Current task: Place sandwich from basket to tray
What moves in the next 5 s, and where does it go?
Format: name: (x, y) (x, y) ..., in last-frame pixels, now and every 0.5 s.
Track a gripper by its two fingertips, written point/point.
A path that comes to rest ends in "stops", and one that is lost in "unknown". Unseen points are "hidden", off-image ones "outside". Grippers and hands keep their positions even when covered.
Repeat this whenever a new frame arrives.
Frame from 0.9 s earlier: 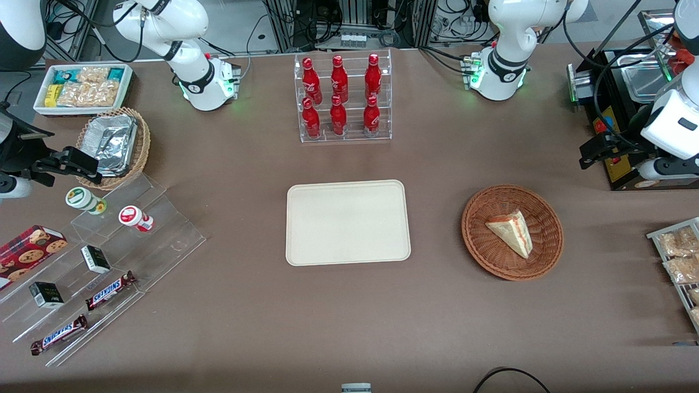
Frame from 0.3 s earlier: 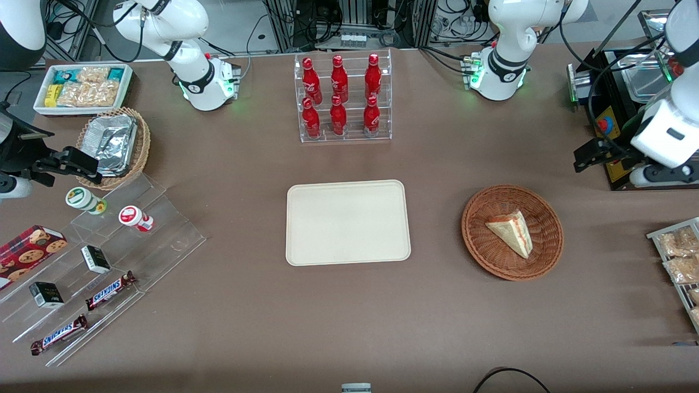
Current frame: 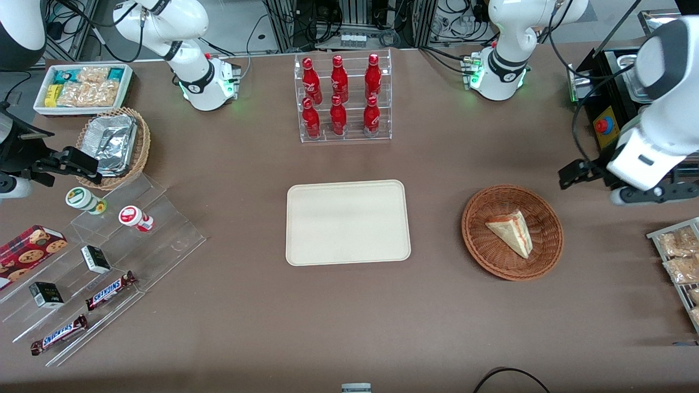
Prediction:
triangular sandwich: (512, 233) (512, 233) (512, 233) (512, 233) (512, 233) (513, 234) (502, 233) (477, 225) (438, 223) (385, 228) (365, 230)
gripper: (563, 186)/(604, 182) (529, 206)/(562, 194) (517, 218)/(542, 202) (509, 227)/(531, 211) (501, 231)/(522, 215) (500, 231)/(515, 219) (512, 225)/(519, 219) (501, 210)/(507, 207) (429, 205)/(436, 204) (376, 209)/(382, 209) (355, 219)/(361, 218)

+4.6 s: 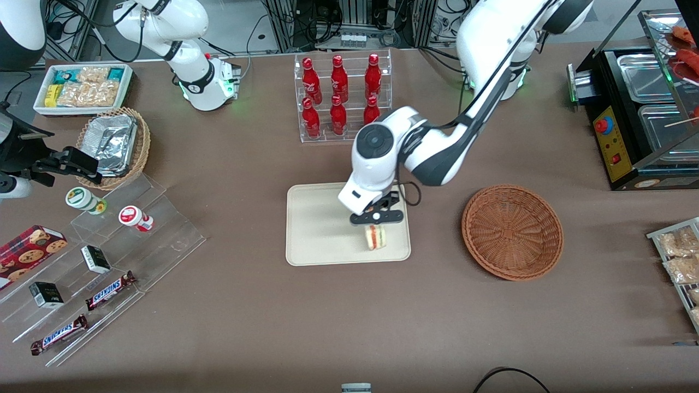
triangular sandwich: (375, 229) (362, 230) (350, 231) (345, 227) stops
gripper: (369, 211)/(375, 211) (352, 218)/(358, 218) (346, 217)/(352, 217) (338, 213)/(352, 213) (328, 213)/(358, 213) (363, 217)/(398, 211) (423, 209)/(463, 200) (499, 196)/(543, 190) (561, 189)/(606, 188) (590, 174)/(636, 172) (592, 156)/(638, 154)

